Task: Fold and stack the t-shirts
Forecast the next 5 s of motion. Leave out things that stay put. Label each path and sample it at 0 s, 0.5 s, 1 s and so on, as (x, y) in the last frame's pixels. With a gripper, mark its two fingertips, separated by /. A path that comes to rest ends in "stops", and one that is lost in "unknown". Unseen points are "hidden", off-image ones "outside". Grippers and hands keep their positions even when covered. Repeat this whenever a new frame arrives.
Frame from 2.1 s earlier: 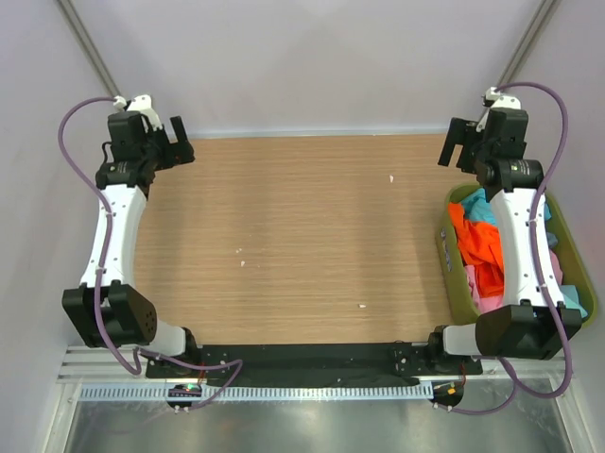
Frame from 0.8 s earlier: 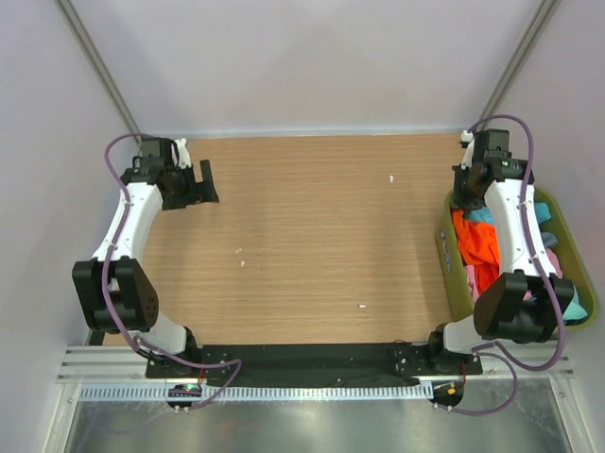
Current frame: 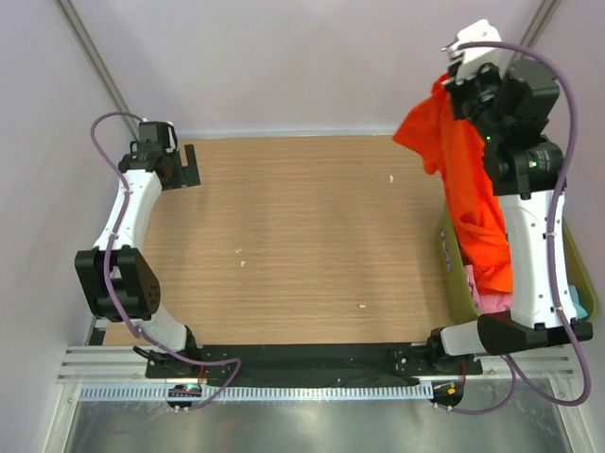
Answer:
orange t-shirt: (464, 181) (393, 126) (321, 126) (274, 200) (264, 241) stops
robot's left gripper: (158, 188)/(192, 182) (156, 190)/(190, 185) (153, 190)/(187, 186) (157, 197)/(191, 193) (173, 218)/(205, 216) (167, 236)/(200, 235) (159, 235)/(193, 236) (158, 235)/(192, 236) (158, 235)/(192, 236) (158, 235)/(192, 236) (150, 237)/(183, 237)
robot's right gripper: (452, 76)/(453, 76) outside outside (354, 164)/(377, 146) (331, 171)/(350, 148) (300, 206)/(307, 186) (271, 222)/(273, 205) (280, 227)/(282, 212) (280, 225)/(282, 211) (281, 207)/(281, 206) (292, 173)/(292, 173)

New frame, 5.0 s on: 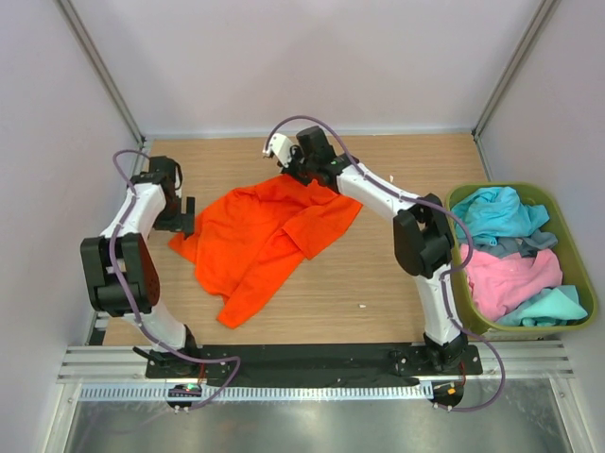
orange t-shirt: (265, 239) (267, 235) (267, 235) (265, 228) (276, 184) (294, 154) (288, 167) (271, 212) (275, 210) (271, 178) (286, 149)
robot's left gripper: (150, 237)/(183, 237) (151, 246)/(178, 244) (171, 242)/(180, 241) (173, 237)/(173, 237) (168, 149)/(168, 149) (156, 125)/(157, 125) (110, 98)/(110, 98) (151, 146)/(151, 146) (176, 165)/(176, 165) (166, 126)/(167, 126) (137, 113)/(137, 113)
robot's right gripper: (292, 173)/(292, 173) (310, 162)/(310, 162) (312, 163)/(312, 163) (326, 162)/(326, 162) (372, 102)/(372, 102) (401, 73)/(401, 73) (495, 47)/(495, 47) (392, 107)/(392, 107) (367, 110)/(367, 110) (371, 85)/(371, 85) (445, 76)/(445, 76)

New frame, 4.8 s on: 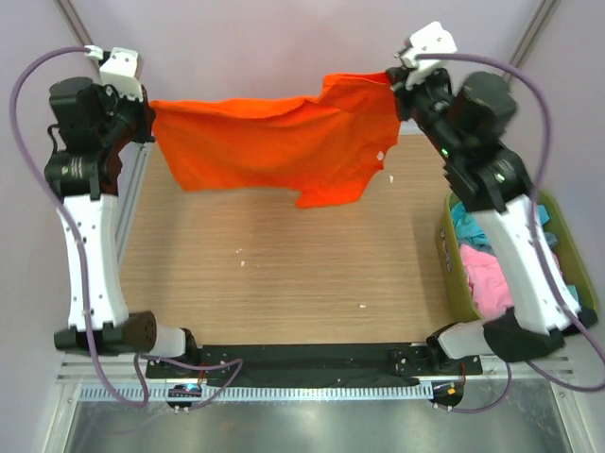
orange t-shirt: (281, 143) (293, 156) (282, 218) (282, 201) (274, 168) (292, 140) (278, 195) (280, 252) (295, 207) stops
robot's left gripper: (152, 111)/(152, 111) (110, 90)/(111, 90) (156, 135)/(157, 135) (186, 157)/(186, 157) (178, 132)/(178, 133) (120, 104)/(120, 104) (119, 96)/(120, 96) (184, 190)/(185, 190) (192, 174)/(192, 175) (194, 160)/(194, 160) (196, 165)/(196, 166)
robot's right gripper: (391, 69)/(391, 69) (476, 45)/(476, 45) (385, 84)/(385, 84) (354, 106)/(354, 106) (364, 89)/(364, 89) (464, 55)/(464, 55) (433, 60)/(433, 60) (363, 144)/(363, 144) (350, 100)/(350, 100) (352, 117)/(352, 117) (370, 119)/(370, 119)

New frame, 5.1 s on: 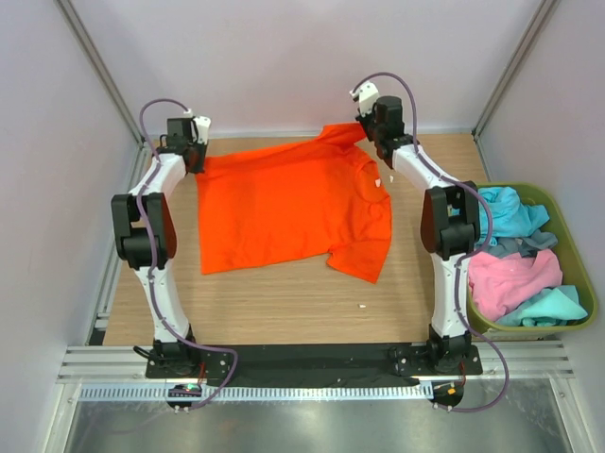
orange t-shirt: (299, 205) (296, 211) (298, 216) (297, 210) (297, 215) (297, 217) stops
robot's left gripper: (196, 167)/(196, 167) (195, 170)/(196, 170) (201, 186)/(201, 186) (199, 165)/(199, 165) (201, 176)/(201, 176) (200, 186)/(200, 186) (181, 180)/(203, 186) (207, 182)/(225, 185) (214, 198)/(229, 199) (200, 196)/(216, 196) (200, 188)/(215, 190)
robot's right gripper: (370, 122)/(370, 122) (374, 146)/(374, 146) (373, 154)/(373, 154) (361, 134)/(361, 134) (362, 156)/(362, 156) (363, 160)/(363, 160) (355, 176)/(361, 172) (355, 150)/(362, 146) (354, 167)/(361, 165) (361, 183)/(368, 181) (366, 191)/(373, 188)

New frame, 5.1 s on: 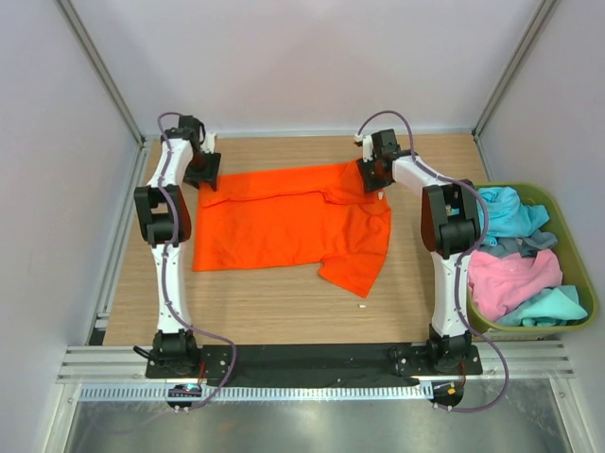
robot's left gripper: (200, 188)/(216, 189) (205, 171)/(221, 171) (214, 196)/(227, 196) (215, 200)/(228, 200) (215, 200)/(228, 200) (215, 200)/(228, 200) (215, 200)/(228, 199) (215, 200)/(228, 199) (214, 181)/(228, 181) stops
robot's right gripper: (367, 191)/(374, 188) (370, 178)/(377, 175) (373, 193)/(380, 190) (371, 200)/(378, 197) (371, 200)/(375, 199) (372, 200)/(372, 200) (376, 199)/(376, 199) (373, 216)/(373, 216) (374, 218)/(374, 218) (376, 221)/(376, 221) (373, 232)/(387, 226)

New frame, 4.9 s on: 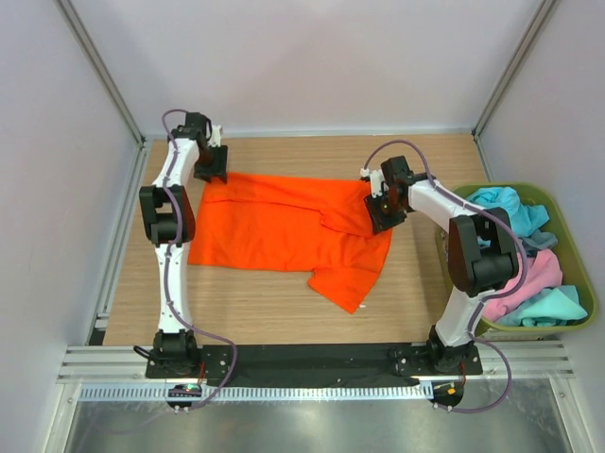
orange t-shirt: (294, 232) (294, 232) (294, 232) (294, 233) (294, 233) (294, 232) (294, 232) (294, 232) (295, 231) (297, 226) (297, 216)
robot's left gripper: (212, 182)/(226, 182) (214, 182)/(228, 182) (214, 182)/(228, 183) (213, 184)/(227, 185) (212, 184)/(227, 186) (211, 184)/(226, 186) (212, 183)/(229, 185) (213, 167)/(232, 169) (216, 183)/(234, 185) (216, 186)/(234, 188) (213, 174)/(234, 177)
robot's right gripper: (376, 232)/(383, 230) (371, 179)/(385, 175) (372, 187)/(381, 185) (377, 188)/(386, 187) (376, 182)/(376, 182) (385, 183)/(385, 183) (383, 181)/(397, 181) (364, 172)/(378, 171) (360, 190)/(374, 189) (363, 184)/(377, 182) (362, 173)/(377, 170)

